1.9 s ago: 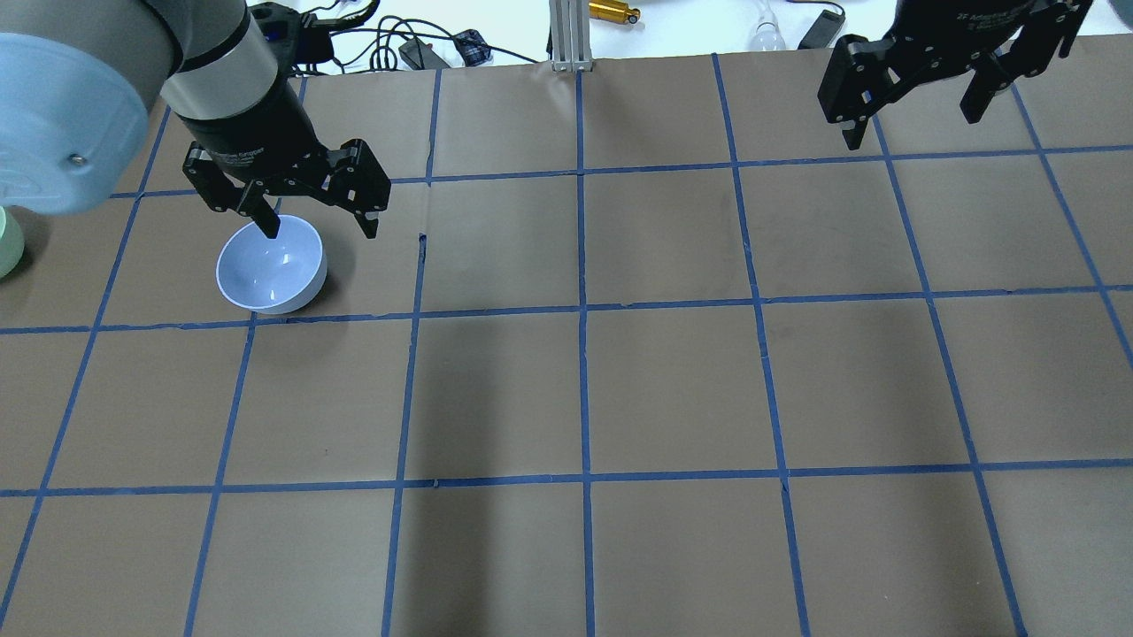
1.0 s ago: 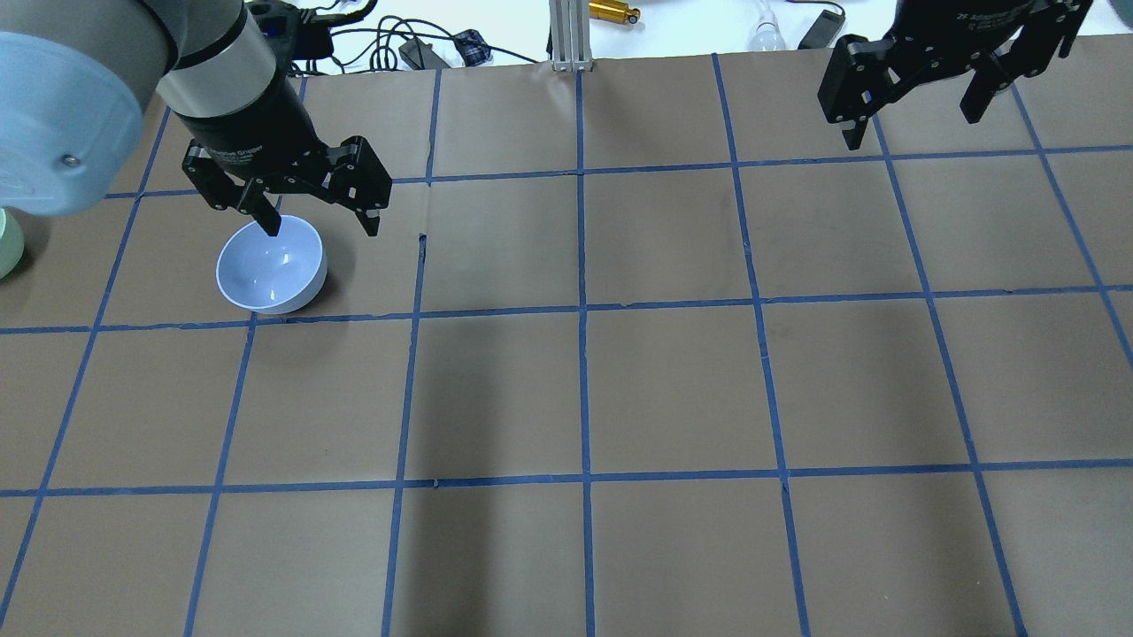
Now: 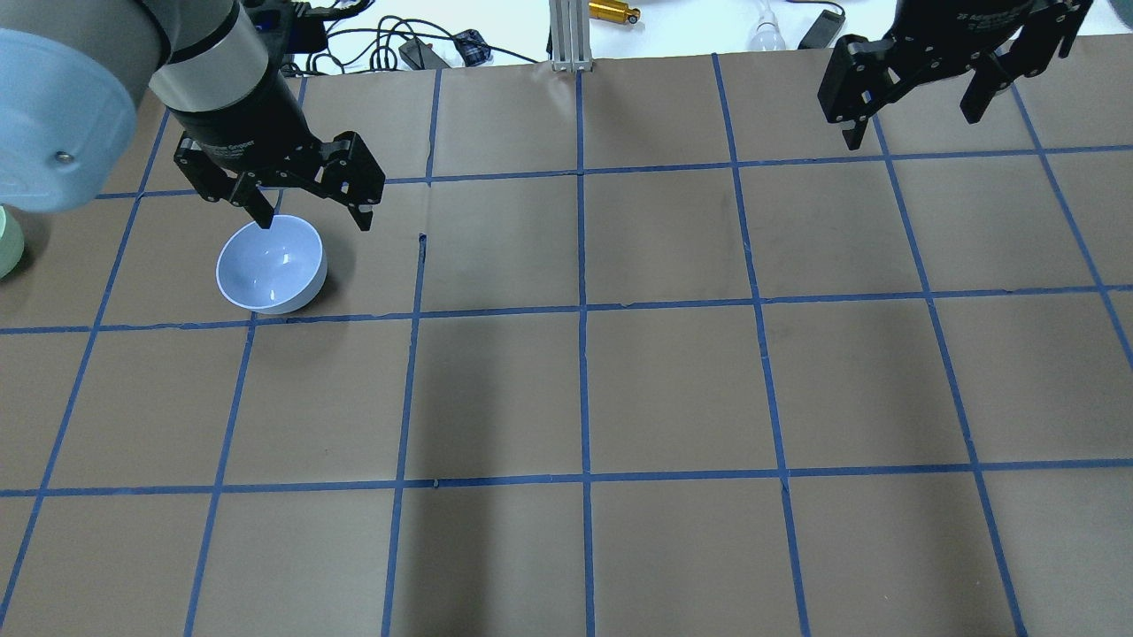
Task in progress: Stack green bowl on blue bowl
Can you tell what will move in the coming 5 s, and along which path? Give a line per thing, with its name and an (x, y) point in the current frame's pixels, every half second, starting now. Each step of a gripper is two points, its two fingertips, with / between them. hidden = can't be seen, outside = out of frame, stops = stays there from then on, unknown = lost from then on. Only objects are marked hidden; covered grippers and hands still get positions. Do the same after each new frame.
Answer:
robot's left gripper: (272, 222)/(363, 223) (224, 214)/(310, 222) (114, 218)/(189, 233) (11, 240)/(70, 262) outside outside outside outside outside outside outside

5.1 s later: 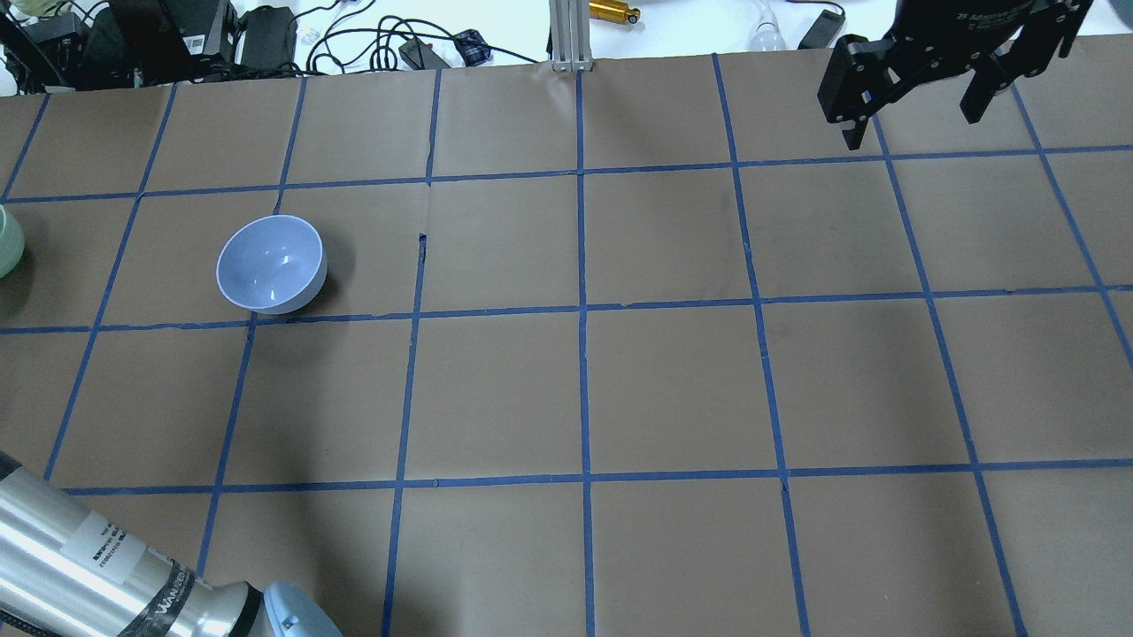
green bowl: (4, 242) (4, 242) (4, 244) (4, 246) (4, 246) (3, 243) (0, 234) (40, 204) (80, 174) (143, 176) (217, 206)
robot's left gripper: outside outside outside outside outside outside outside outside (10, 208)/(8, 212) (120, 233)/(119, 237) (208, 259)/(208, 262)

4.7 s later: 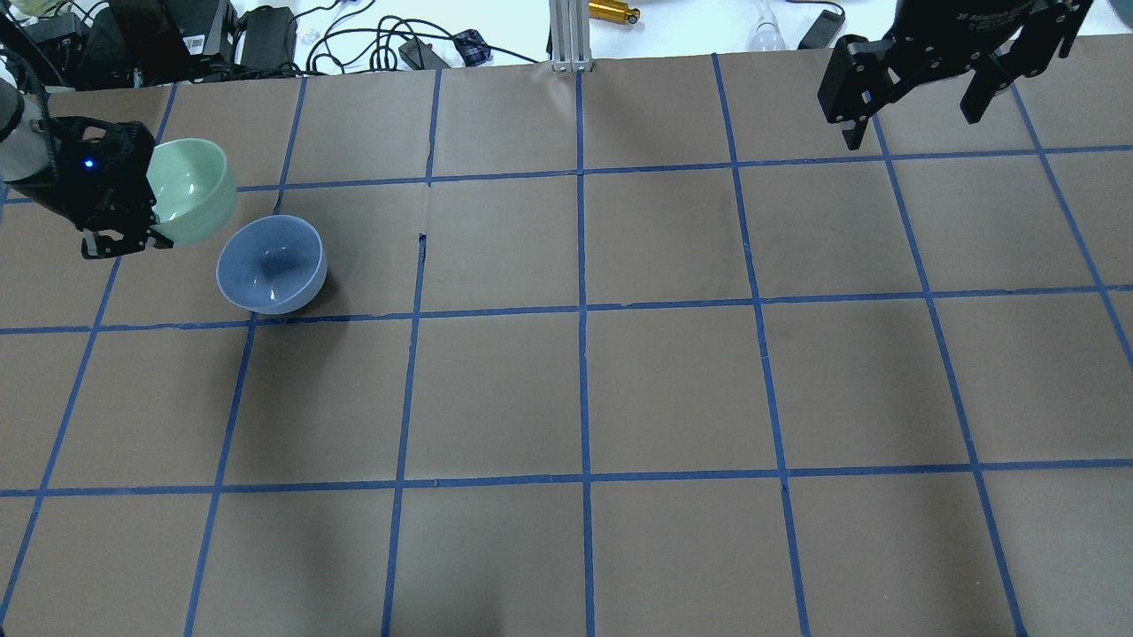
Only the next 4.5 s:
green bowl: (186, 191) (240, 217) (263, 243) (271, 258) stops
robot's left gripper: (165, 245)/(164, 249) (226, 272)/(225, 275) (239, 288)/(239, 292) (240, 271)/(235, 307) (227, 249)/(226, 309) (235, 222)/(257, 279) (257, 202)/(313, 240) (273, 224)/(354, 237) (266, 234)/(358, 231) (257, 230)/(351, 225)

